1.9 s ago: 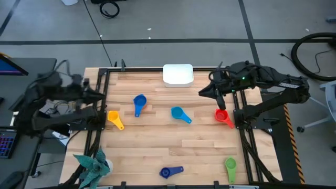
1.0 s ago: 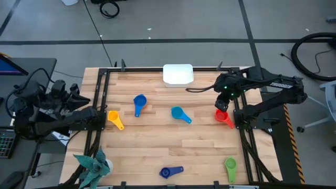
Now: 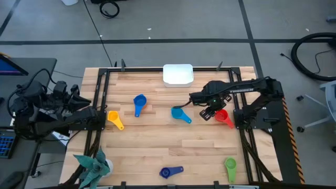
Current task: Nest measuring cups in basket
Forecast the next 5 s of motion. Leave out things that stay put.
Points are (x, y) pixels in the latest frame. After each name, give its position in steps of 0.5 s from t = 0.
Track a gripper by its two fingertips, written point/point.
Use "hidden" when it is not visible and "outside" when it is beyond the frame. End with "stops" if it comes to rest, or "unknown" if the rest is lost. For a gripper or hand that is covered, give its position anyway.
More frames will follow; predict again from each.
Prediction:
red measuring cup: (224, 118) (224, 118) (224, 118) (224, 118) (224, 118) (223, 117) (221, 115) (217, 113) (204, 114) (175, 104) (148, 96)
robot's right gripper: (215, 115)/(219, 111) (217, 117)/(221, 113) (220, 122)/(223, 117) (222, 124)/(224, 119) (222, 124)/(224, 120) (214, 121)/(217, 117) (211, 116)/(213, 115) (209, 116)/(209, 115) (196, 114)/(197, 114) (172, 102)/(173, 102) (138, 97)/(139, 97)

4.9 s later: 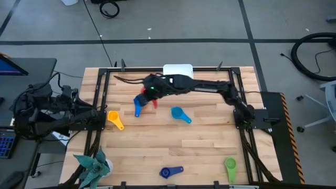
red measuring cup: (149, 95) (147, 101) (148, 100) (155, 90) (158, 89) (159, 90) (160, 90) (160, 91) (158, 90) (154, 95) (155, 97)
blue measuring cup: (140, 104) (140, 104) (140, 104) (140, 104) (140, 104) (140, 104) (145, 103) (150, 103) stops
robot's left gripper: (93, 107)/(93, 108) (93, 107)/(93, 109) (102, 102)/(102, 103) (125, 104)/(125, 104) (129, 107)/(129, 107) (132, 105)/(132, 105) (141, 103)/(141, 103) (140, 104)/(140, 104) (126, 99)/(126, 99) (122, 101)/(123, 101) (122, 101)/(123, 101)
robot's right gripper: (142, 96)/(142, 96) (141, 101)/(141, 101) (142, 102)/(143, 101) (149, 93)/(150, 92) (153, 94)/(153, 94) (153, 95)/(154, 94) (154, 95)/(154, 94) (154, 95)/(155, 94) (152, 93)/(152, 92) (147, 97)/(148, 97) (150, 102)/(151, 101)

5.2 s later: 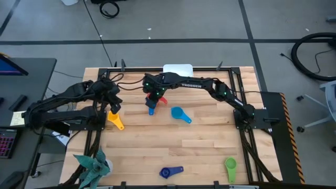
red measuring cup: (155, 98) (155, 98) (154, 100) (154, 100) (158, 103) (158, 104) (158, 104) stops
robot's left gripper: (122, 101)/(123, 101) (122, 101)/(123, 101) (122, 101)/(122, 101) (122, 101)/(122, 101) (122, 101)/(122, 101) (123, 103)/(123, 103) (136, 113)/(136, 113) (146, 118)/(146, 118) (150, 116)/(150, 116) (150, 116)/(150, 116) (156, 119)/(156, 119)
robot's right gripper: (150, 102)/(151, 101) (150, 103)/(151, 101) (146, 101)/(148, 99) (146, 93)/(146, 93) (148, 98)/(148, 98) (154, 96)/(154, 96) (168, 101)/(168, 101) (169, 100)/(169, 100) (167, 106)/(167, 106) (164, 109)/(164, 109) (160, 113)/(160, 113)

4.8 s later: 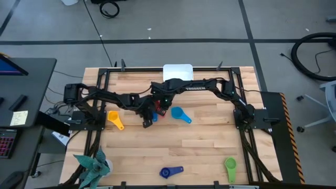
teal measuring cup: (180, 114) (180, 114) (180, 114) (180, 114) (180, 114) (180, 114) (180, 114) (177, 113) (164, 107) (158, 107) (157, 107)
robot's left gripper: (154, 119)/(154, 119) (156, 118)/(156, 119) (149, 120)/(149, 120) (149, 115)/(149, 115) (148, 115)/(148, 115) (148, 115)/(148, 115) (148, 115)/(148, 115) (147, 115)/(147, 115) (138, 109)/(138, 109) (135, 108)/(135, 109) (135, 108)/(135, 108)
robot's right gripper: (162, 111)/(162, 111) (160, 113)/(160, 113) (168, 113)/(168, 113) (171, 114)/(172, 112) (174, 107)/(174, 104) (175, 108)/(175, 104) (180, 112)/(180, 109) (177, 108)/(177, 108) (161, 102)/(162, 102) (155, 99)/(155, 98) (155, 100)/(155, 99)

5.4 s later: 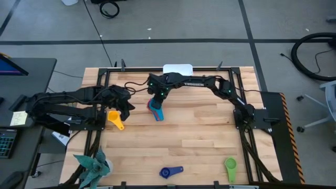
red measuring cup: (155, 108) (159, 108) (160, 108) (161, 109) (163, 110) stops
robot's left gripper: (135, 108)/(135, 108) (135, 108)/(135, 108) (135, 108)/(135, 108) (135, 108)/(135, 108) (135, 108)/(135, 108) (135, 108)/(135, 108) (135, 108)/(135, 108) (135, 108)/(135, 108) (140, 113)/(140, 113) (156, 120)/(156, 121) (157, 123)/(157, 124)
robot's right gripper: (155, 103)/(156, 103) (156, 104)/(156, 102) (157, 106)/(157, 104) (161, 106)/(161, 106) (160, 105)/(160, 103) (161, 102)/(161, 101) (160, 102)/(161, 99) (160, 102)/(161, 99) (170, 104)/(170, 102) (175, 102)/(175, 100) (172, 103)/(172, 101)

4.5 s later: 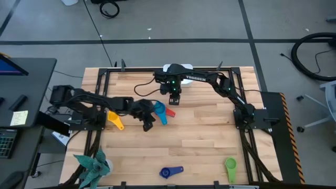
robot's left gripper: (156, 120)/(156, 121) (157, 123)/(157, 124) (161, 124)/(161, 124) (163, 122)/(163, 122) (164, 121)/(164, 121) (164, 125)/(164, 125) (158, 125)/(158, 125) (164, 125)/(164, 125) (164, 124)/(164, 124) (157, 126)/(157, 126) (145, 121)/(145, 121)
robot's right gripper: (175, 102)/(175, 100) (172, 103)/(172, 101) (169, 107)/(169, 106) (168, 113)/(168, 111) (167, 113)/(167, 111) (170, 114)/(170, 113) (171, 113)/(171, 111) (168, 116)/(168, 114) (168, 115)/(168, 114) (171, 115)/(171, 114) (183, 113)/(183, 113)

